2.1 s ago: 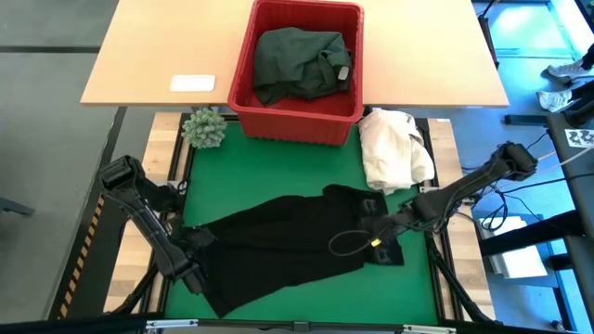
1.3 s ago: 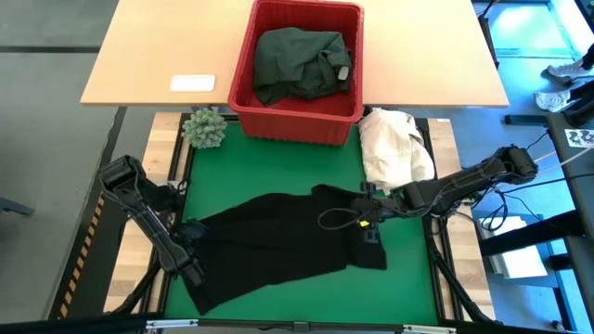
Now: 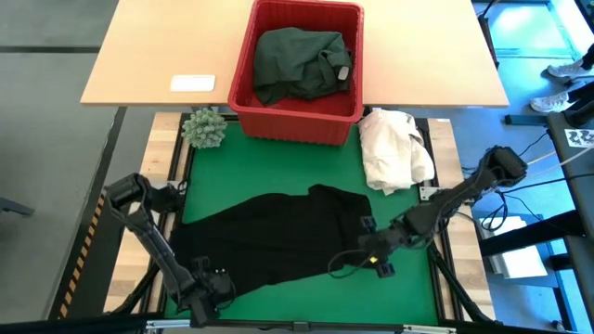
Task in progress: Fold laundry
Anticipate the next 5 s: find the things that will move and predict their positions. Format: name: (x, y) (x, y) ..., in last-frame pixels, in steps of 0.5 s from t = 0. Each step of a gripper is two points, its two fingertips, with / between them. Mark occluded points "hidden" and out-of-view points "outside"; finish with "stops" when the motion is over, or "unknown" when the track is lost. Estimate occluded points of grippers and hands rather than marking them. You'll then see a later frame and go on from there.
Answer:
left gripper: (210, 279)/(214, 301) (199, 299)/(200, 302) (191, 300)/(193, 306) (207, 283)/(211, 300) (245, 260)/(248, 282) (251, 258)/(253, 280) (258, 256)/(259, 277) (270, 248)/(270, 269) (273, 241)/(277, 261) (261, 233)/(269, 253) (261, 229)/(271, 248)
right gripper: (351, 238)/(358, 258) (361, 249)/(363, 252) (372, 242)/(374, 249) (363, 229)/(368, 250) (341, 216)/(347, 237) (335, 203)/(340, 225) (329, 191)/(333, 212) (317, 195)/(320, 216) (317, 195)/(320, 216) (320, 197)/(323, 217) (320, 201)/(323, 221)

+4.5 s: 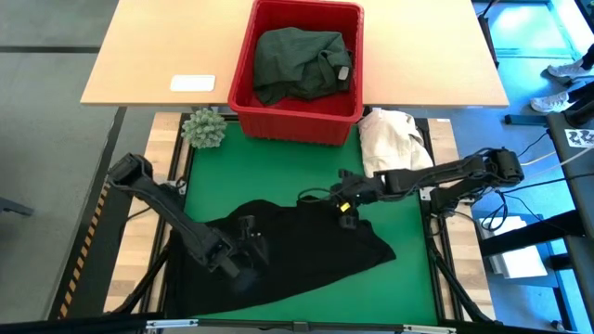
left gripper: (261, 233)/(269, 253) (261, 229)/(271, 248) (261, 224)/(272, 242) (264, 223)/(276, 240) (266, 224)/(277, 241) (266, 225)/(277, 243) (266, 226)/(277, 244) (268, 226)/(279, 241) (270, 226)/(280, 238) (275, 225)/(283, 235) (281, 224)/(286, 232)
right gripper: (320, 197)/(323, 217) (320, 201)/(323, 221) (320, 204)/(324, 224) (317, 205)/(319, 218) (317, 201)/(319, 209) (322, 197)/(323, 203) stops

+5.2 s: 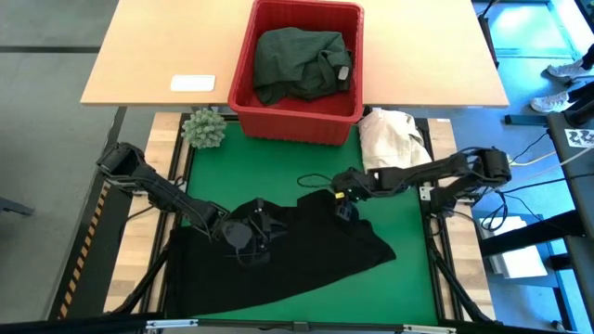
left gripper: (283, 224)/(287, 231) (283, 225)/(287, 232) (281, 226)/(286, 233) (280, 226)/(285, 234) (280, 223)/(283, 232) (279, 220)/(282, 230) (279, 220)/(282, 230) (280, 220)/(284, 230) (276, 227)/(282, 240) (269, 235)/(275, 248) (263, 240)/(268, 251)
right gripper: (324, 192)/(326, 202) (321, 191)/(324, 206) (315, 197)/(319, 211) (312, 204)/(315, 213) (319, 211)/(321, 215) (336, 229)/(338, 233) (351, 246)/(353, 251) (339, 228)/(343, 241) (320, 209)/(324, 225) (317, 201)/(319, 213) (319, 192)/(320, 200)

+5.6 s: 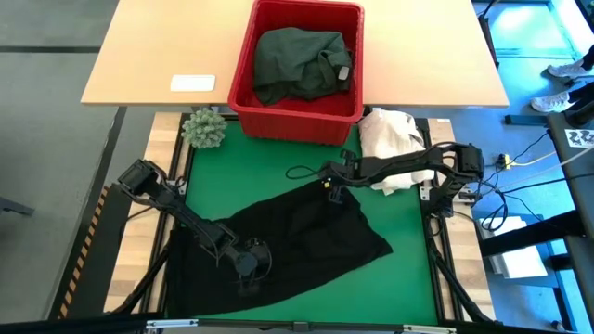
left gripper: (256, 246)/(259, 254) (256, 246)/(259, 254) (256, 246)/(259, 254) (256, 246)/(259, 254) (256, 246)/(259, 254) (256, 247)/(259, 255) (256, 246)/(259, 255) (256, 245)/(259, 255) (261, 237)/(264, 248) (259, 230)/(261, 238) (259, 230)/(261, 238)
right gripper: (321, 181)/(322, 185) (315, 175)/(316, 178) (314, 168)/(315, 172) (313, 168)/(314, 172) (314, 166)/(315, 171) (319, 160)/(321, 173) (330, 188)/(334, 204) (342, 224)/(349, 242) (350, 233)/(358, 251) (355, 244)/(361, 258) (350, 244)/(355, 254)

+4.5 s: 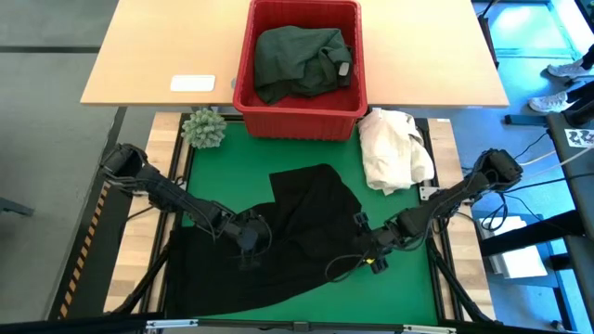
left gripper: (259, 230)/(261, 238) (259, 230)/(261, 238) (259, 230)/(261, 238) (259, 225)/(260, 236) (251, 221)/(248, 240) (238, 215)/(232, 236) (235, 213)/(228, 235) (235, 214)/(229, 235) (236, 215)/(230, 236) (237, 217)/(231, 234) (237, 219)/(234, 228)
right gripper: (355, 244)/(361, 258) (350, 244)/(355, 254) (343, 237)/(348, 249) (332, 202)/(335, 220) (328, 180)/(328, 201) stops

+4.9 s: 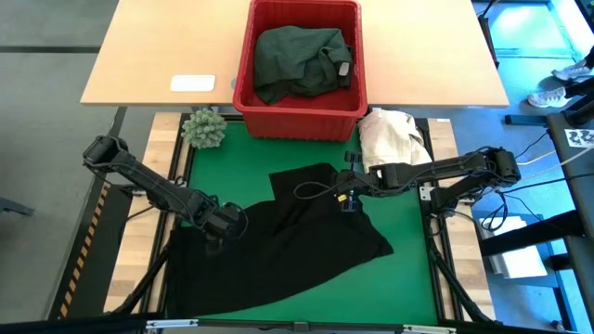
black t-shirt: (272, 244) (272, 244) (272, 243) (273, 238) (273, 232) (273, 231) (273, 230) (273, 230) (273, 230) (277, 233) (284, 238)
left gripper: (237, 220)/(234, 228) (239, 215)/(233, 229) (235, 220)/(232, 227) (226, 217)/(225, 221) (218, 214)/(217, 217) (214, 212)/(215, 218) (213, 211)/(215, 221) (223, 210)/(227, 229) (242, 226)/(241, 246) (253, 236)/(250, 255) (260, 237)/(256, 255)
right gripper: (327, 179)/(327, 198) (327, 185)/(327, 192) (327, 183)/(327, 188) (329, 171)/(329, 174) (323, 159)/(323, 163) (318, 158)/(318, 167) (316, 161)/(316, 177) (314, 173)/(316, 193) (324, 203)/(329, 222) (328, 216)/(334, 234) (326, 211)/(331, 228)

